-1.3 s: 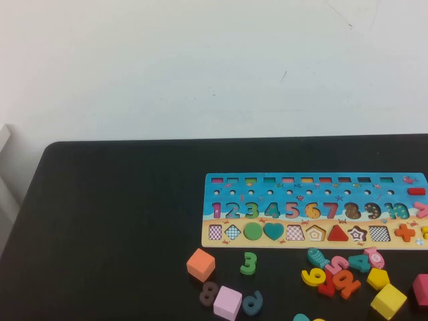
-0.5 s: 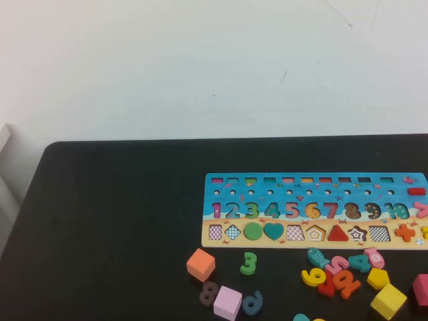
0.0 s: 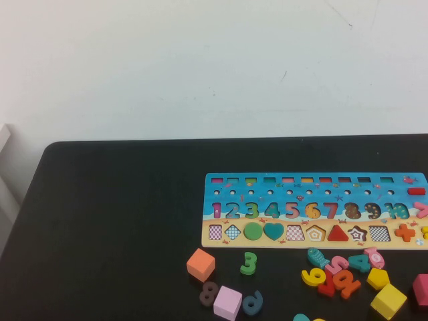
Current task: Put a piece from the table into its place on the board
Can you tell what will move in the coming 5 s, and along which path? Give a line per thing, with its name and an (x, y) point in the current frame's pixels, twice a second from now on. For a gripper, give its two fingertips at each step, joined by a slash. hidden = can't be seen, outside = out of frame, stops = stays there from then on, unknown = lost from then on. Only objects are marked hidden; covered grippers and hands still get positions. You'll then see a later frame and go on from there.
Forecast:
robot's right gripper: outside outside outside outside outside outside outside outside outside (421, 212)/(422, 211) (379, 234)/(386, 229)

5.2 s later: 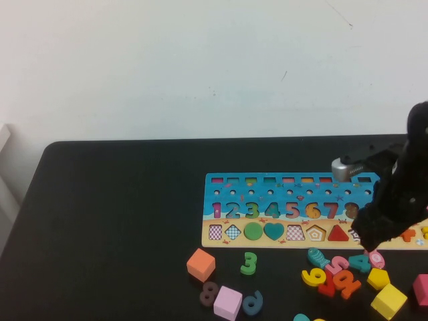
yellow pentagon piece: (378, 279) (378, 279) (379, 279) (380, 280) (380, 259) hidden hidden (316, 231) stops
robot's right gripper: (367, 245)/(389, 233) (363, 268)/(394, 258) (367, 279)/(398, 271) (366, 285)/(389, 280) (370, 270)/(391, 264) (360, 228)/(374, 215) (313, 231)/(322, 216) (317, 240)/(321, 224) (318, 240)/(322, 225) (316, 239)/(322, 223) (320, 248)/(327, 228)

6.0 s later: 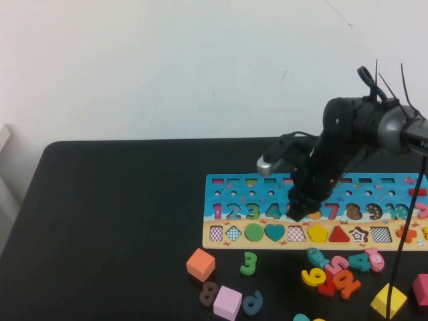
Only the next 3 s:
robot's right gripper: (294, 219)/(298, 213) (290, 167)/(291, 166) (350, 164)/(351, 163) outside outside outside outside

